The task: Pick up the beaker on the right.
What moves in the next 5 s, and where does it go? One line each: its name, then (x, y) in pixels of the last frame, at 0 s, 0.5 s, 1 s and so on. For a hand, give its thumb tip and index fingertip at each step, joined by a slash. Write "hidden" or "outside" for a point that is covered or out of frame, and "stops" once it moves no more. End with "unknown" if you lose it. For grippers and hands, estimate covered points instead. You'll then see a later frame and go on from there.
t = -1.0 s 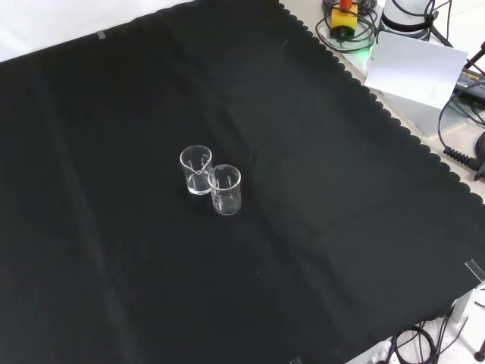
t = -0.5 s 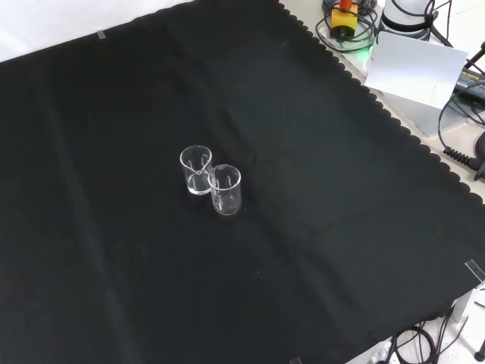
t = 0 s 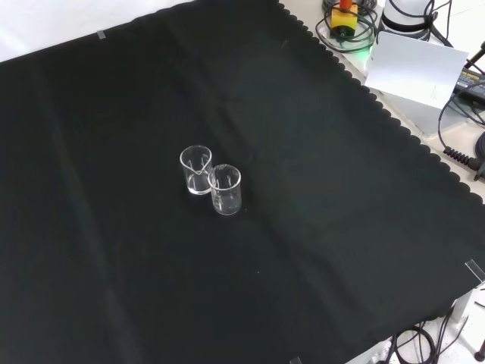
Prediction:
white five-fingered robot hand: outside outside outside (225, 41)/(171, 29) (218, 67)/(161, 57) (211, 87)/(152, 80) (207, 108)/(152, 109) (216, 123)/(161, 128) (218, 134)/(164, 140) (216, 143)/(163, 149) (217, 149)/(164, 156)

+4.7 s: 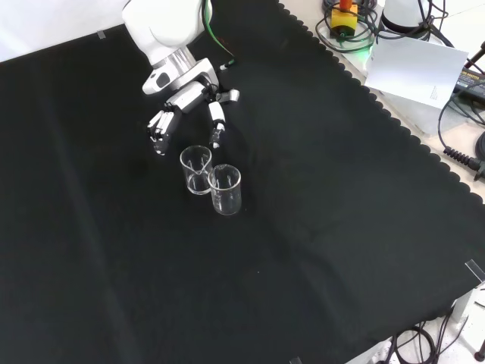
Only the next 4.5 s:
clear glass beaker: (197, 170) (197, 170) (197, 170) (197, 170) (197, 170) (197, 170) (197, 170) (200, 170) (203, 166) (197, 151)
white five-fingered robot hand: (215, 146)/(161, 152) (218, 152)/(165, 158) (220, 157)/(169, 164) (222, 161)/(171, 169) (222, 163)/(172, 171) (221, 165)/(171, 172) (221, 166)/(172, 175) (222, 168)/(179, 176) (225, 166)/(185, 174) (218, 154)/(177, 157)

